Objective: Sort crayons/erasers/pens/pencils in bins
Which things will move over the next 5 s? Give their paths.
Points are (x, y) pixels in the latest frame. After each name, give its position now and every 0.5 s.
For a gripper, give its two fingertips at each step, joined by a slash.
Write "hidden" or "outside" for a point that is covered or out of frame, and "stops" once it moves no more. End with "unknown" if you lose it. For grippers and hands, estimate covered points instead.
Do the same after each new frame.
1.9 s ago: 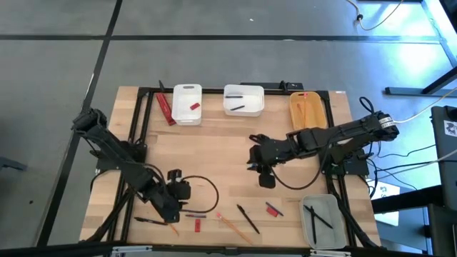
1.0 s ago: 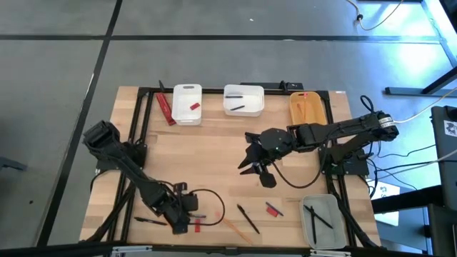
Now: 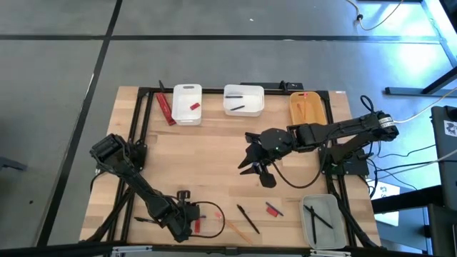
dark purple crayon: (196, 216) (196, 216) (196, 215) (197, 213) (200, 201) (206, 178) (214, 142) (222, 119) (229, 108) (235, 99) (233, 99)
robot's left gripper: (193, 212)/(192, 219) (192, 213)/(192, 218) (193, 216)/(193, 216) (193, 216)/(193, 216) (192, 204)/(192, 205) (202, 182)/(202, 183) (209, 142)/(210, 142) (222, 103)/(222, 103) (235, 95)/(235, 95) (235, 101)/(235, 102) (233, 101)/(233, 102)
robot's right gripper: (240, 174)/(239, 168) (240, 174)/(239, 168) (240, 173)/(239, 168) (240, 173)/(239, 168) (244, 162)/(243, 156) (252, 159)/(250, 153) (251, 137)/(251, 132) (253, 114)/(254, 109) (257, 100)/(259, 96) (259, 95)/(261, 91) (259, 95)/(261, 91)

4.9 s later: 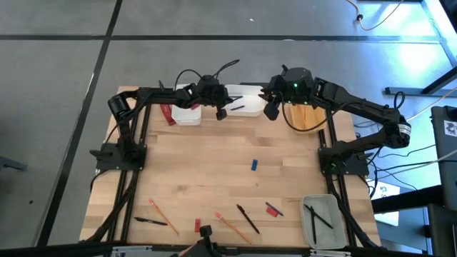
dark purple crayon: (233, 99) (233, 100) (235, 111) hidden hidden hidden hidden hidden hidden hidden hidden
robot's left gripper: (233, 101)/(233, 101) (231, 102)/(231, 102) (231, 100)/(232, 103) (232, 97)/(233, 100) (209, 115)/(210, 118) (181, 142)/(183, 144) (183, 153)/(184, 156) (196, 160)/(197, 163) (196, 164)/(197, 167) (195, 166)/(196, 170) (201, 172)/(201, 176)
robot's right gripper: (259, 95)/(261, 91) (259, 95)/(261, 91) (259, 95)/(261, 91) (259, 95)/(261, 91) (258, 98)/(260, 94) (255, 124)/(256, 119) (264, 155)/(265, 151) (281, 183)/(282, 178) (285, 195)/(286, 190) (280, 198)/(282, 194) (270, 202)/(272, 198)

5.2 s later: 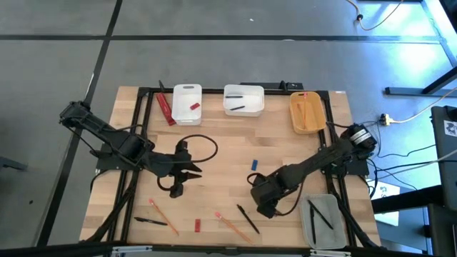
dark blue crayon: (274, 208) (274, 208) (274, 208) (274, 208) (274, 208) (274, 208) (273, 204) (268, 192) hidden hidden hidden
robot's left gripper: (202, 172)/(201, 176) (202, 172)/(201, 176) (202, 172)/(201, 176) (201, 173)/(201, 177) (201, 175)/(200, 179) (201, 175)/(200, 179) (201, 175)/(200, 179) (201, 174)/(201, 179) (201, 173)/(201, 178) (202, 170)/(202, 174) (208, 147)/(209, 151)
robot's right gripper: (268, 201)/(270, 196) (267, 205)/(269, 201) (267, 204)/(269, 200) (266, 206)/(269, 202) (267, 207)/(269, 203) (268, 204)/(268, 203) (267, 202)/(267, 201) (261, 188)/(261, 187) (250, 162)/(250, 161) (245, 126)/(245, 125) (237, 95)/(237, 94)

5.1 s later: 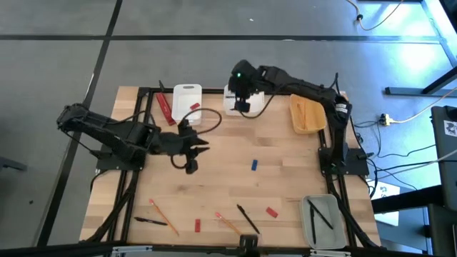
robot's left gripper: (209, 144)/(210, 148) (206, 115)/(208, 119) (205, 112)/(207, 115) (205, 112)/(207, 115) (205, 112)/(207, 115) (202, 131)/(204, 134) (183, 161)/(186, 164) (182, 164)/(184, 167) (191, 173)/(192, 176) (177, 202)/(179, 203) (158, 201)/(162, 201)
robot's right gripper: (236, 93)/(236, 92) (238, 91)/(238, 91) (238, 97)/(238, 96) (238, 99)/(239, 95) (241, 96)/(243, 91) (249, 109)/(249, 104) (251, 143)/(250, 137) (262, 183)/(263, 177) (276, 197)/(278, 190) (277, 193)/(278, 186) (269, 183)/(269, 177)

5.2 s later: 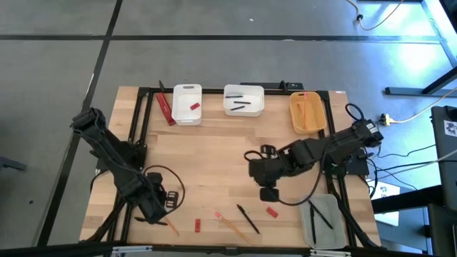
robot's left gripper: (159, 202)/(162, 202) (157, 202)/(161, 202) (154, 204)/(158, 204) (158, 202)/(161, 203) (163, 197)/(165, 201) (159, 192)/(161, 201) (154, 198)/(153, 208) (156, 195)/(155, 204) (156, 181)/(155, 191) (154, 201)/(151, 210) (151, 199)/(148, 208)
robot's right gripper: (257, 181)/(257, 174) (239, 189)/(235, 183) (235, 181)/(232, 174) stops

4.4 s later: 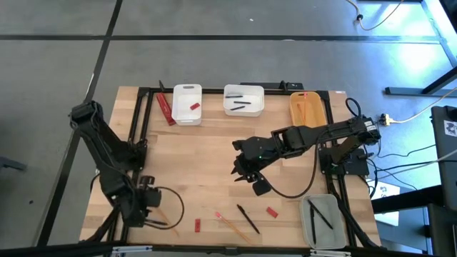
orange pencil: (164, 217) (164, 217) (164, 217) (164, 217) (164, 217) (163, 216) (162, 215) (160, 213) (161, 212) (171, 210) (180, 208)

